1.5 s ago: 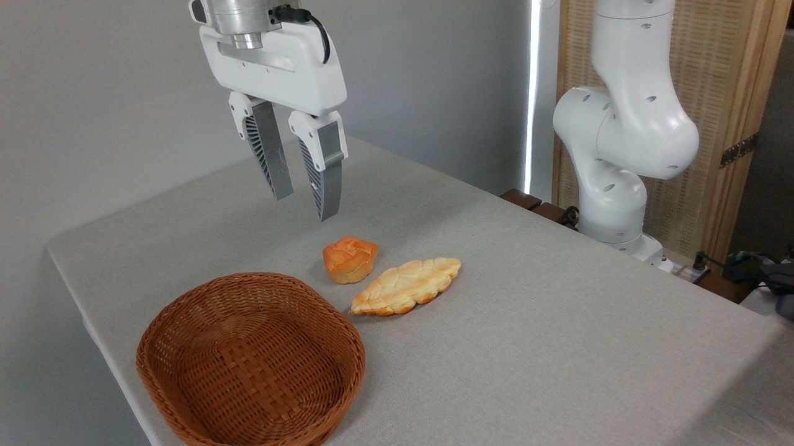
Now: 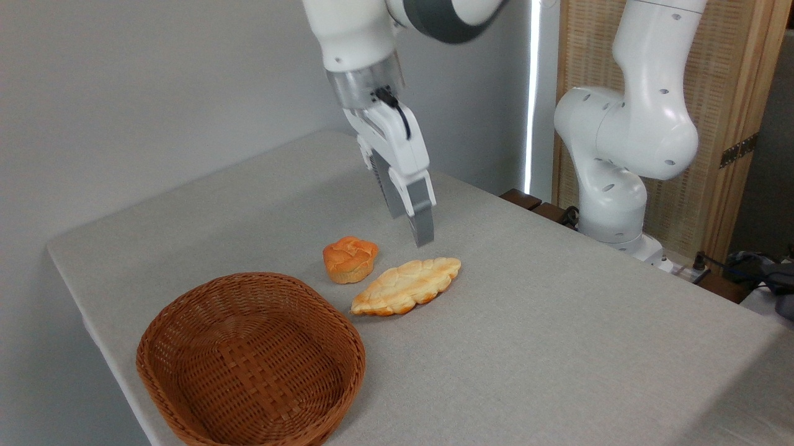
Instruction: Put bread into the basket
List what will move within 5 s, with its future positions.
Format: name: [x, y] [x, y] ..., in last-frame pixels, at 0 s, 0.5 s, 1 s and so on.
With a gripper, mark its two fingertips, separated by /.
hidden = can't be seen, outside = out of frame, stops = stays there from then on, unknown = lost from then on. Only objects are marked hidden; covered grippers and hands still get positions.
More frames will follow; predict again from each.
long golden bread: [407, 286] [407, 286] [407, 287] [406, 288] [406, 288] [364, 266] [265, 249] [222, 299] [229, 313] [235, 325] [237, 327]
robot gripper: [397, 218]/[424, 245] [405, 241]/[431, 270] [408, 258]/[432, 286] [406, 265]/[426, 289] [404, 271]/[419, 292] [366, 249]/[381, 268] [270, 231]/[285, 251] [228, 275]/[243, 298] [225, 271]/[246, 304] [224, 263]/[252, 303] [236, 238]/[272, 274]

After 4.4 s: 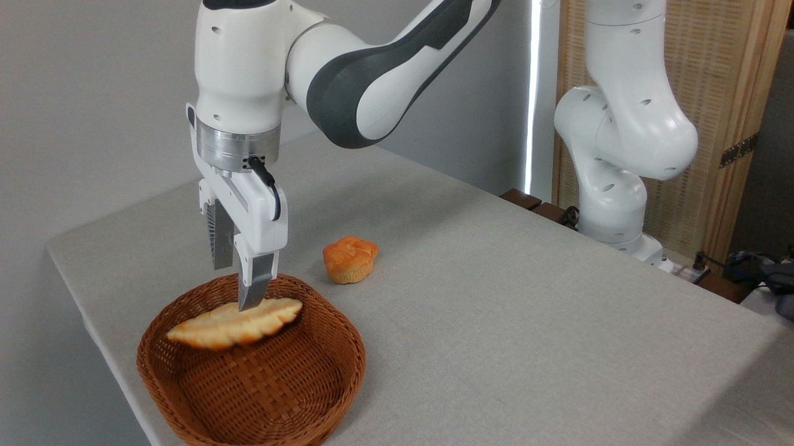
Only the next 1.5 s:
robot gripper: [222, 268]/[248, 308] [233, 243]/[268, 280] [262, 209]/[306, 238] [280, 206]/[326, 231]

